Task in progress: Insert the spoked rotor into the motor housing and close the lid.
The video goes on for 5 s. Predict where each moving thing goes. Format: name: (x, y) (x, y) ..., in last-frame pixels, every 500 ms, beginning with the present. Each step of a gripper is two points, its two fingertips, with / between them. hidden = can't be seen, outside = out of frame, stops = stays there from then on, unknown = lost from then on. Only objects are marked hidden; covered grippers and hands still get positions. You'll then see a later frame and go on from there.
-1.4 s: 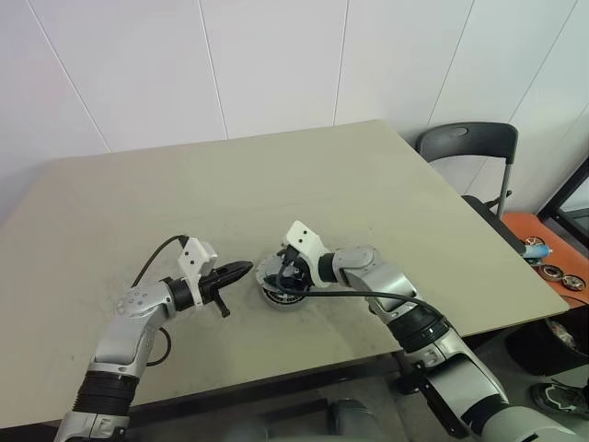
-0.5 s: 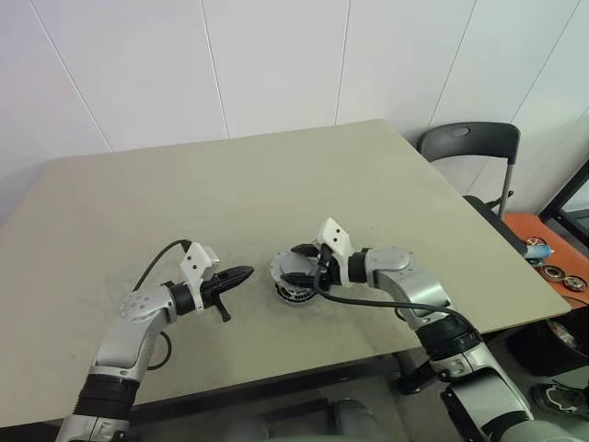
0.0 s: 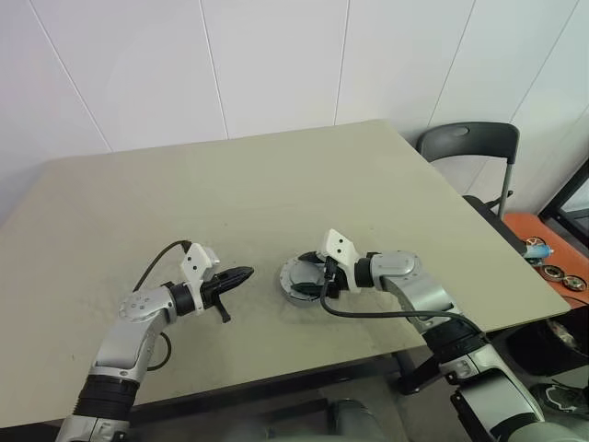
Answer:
left gripper: (253, 269)/(251, 272) (253, 270)/(252, 272) (254, 270)/(252, 273) (256, 271)/(254, 274) (263, 271)/(261, 274) (271, 263)/(269, 265) (290, 240)/(288, 243) (299, 238)/(297, 241) (297, 259)/(295, 261) (298, 264)/(296, 266) (294, 267)/(292, 269)

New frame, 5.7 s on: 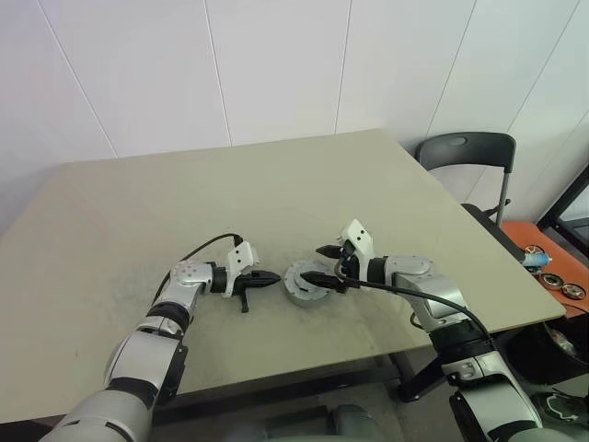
grey round motor lid: (306, 278) (306, 278) (306, 278) (308, 280) (307, 280) (306, 279) (302, 278) (300, 278) (299, 276) (303, 268) (316, 231)
grey round motor housing: (306, 285) (306, 285) (306, 285) (308, 287) (307, 287) (305, 286) (302, 286) (300, 285) (299, 283) (303, 275) (316, 238)
left gripper: (281, 277)/(279, 279) (288, 256)/(286, 259) (293, 263)/(291, 266) (298, 268)/(296, 271) (295, 267)/(293, 270) (293, 268)/(291, 271) (289, 268)/(287, 270) (289, 266)/(288, 268) (291, 261)/(289, 264) (285, 253)/(283, 256) (262, 227)/(260, 230)
right gripper: (300, 274)/(316, 250) (300, 274)/(317, 250) (300, 274)/(317, 250) (300, 274)/(317, 250) (315, 268)/(328, 252) (319, 282)/(323, 285) (312, 270)/(316, 276) (310, 267)/(315, 274) (310, 264)/(314, 272) (316, 254)/(318, 263) (333, 223)/(333, 233)

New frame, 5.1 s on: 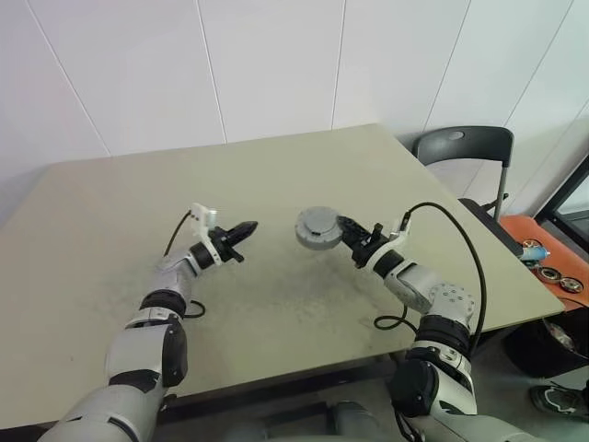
grey round motor lid: (318, 224) (318, 211) (301, 206) (296, 202) (287, 212) (285, 211) (277, 209) (227, 218) (164, 231) (156, 240) (157, 244)
grey round motor housing: (318, 231) (318, 218) (301, 214) (296, 210) (287, 219) (285, 218) (277, 217) (227, 225) (165, 238) (158, 246) (158, 249)
left gripper: (258, 222)/(256, 225) (253, 223)/(251, 227) (288, 202)/(290, 223) (303, 194)/(301, 220) (287, 190)/(286, 213) (287, 194)/(285, 210) (276, 193)/(275, 209) (222, 202)/(225, 217) (158, 216)/(164, 229) (147, 225)/(156, 239) (132, 232)/(151, 248)
right gripper: (337, 216)/(336, 227) (337, 206)/(335, 217) (320, 201)/(319, 213) (314, 195)/(313, 208) (302, 203)/(302, 216) (302, 201)/(302, 215) (302, 196)/(303, 213) stops

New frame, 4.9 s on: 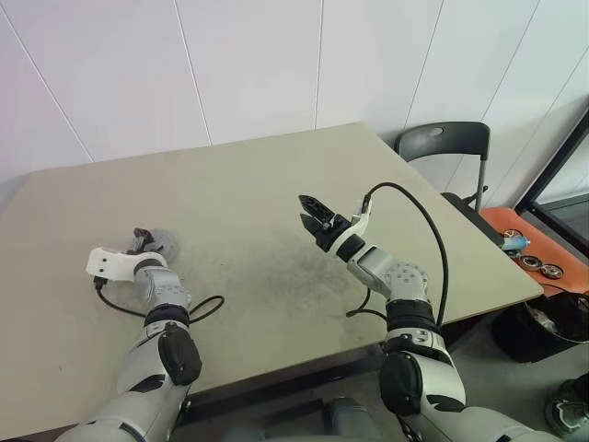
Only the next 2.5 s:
left gripper: (136, 230)/(153, 246) (166, 203)/(162, 213) (209, 167)/(176, 169) (233, 226)/(203, 209) (243, 233)/(213, 217) (242, 227)/(210, 213)
right gripper: (298, 195)/(300, 214) (302, 203)/(312, 210) (307, 212)/(328, 205) (327, 227)/(353, 212) (327, 233)/(354, 216) (327, 241)/(352, 224)

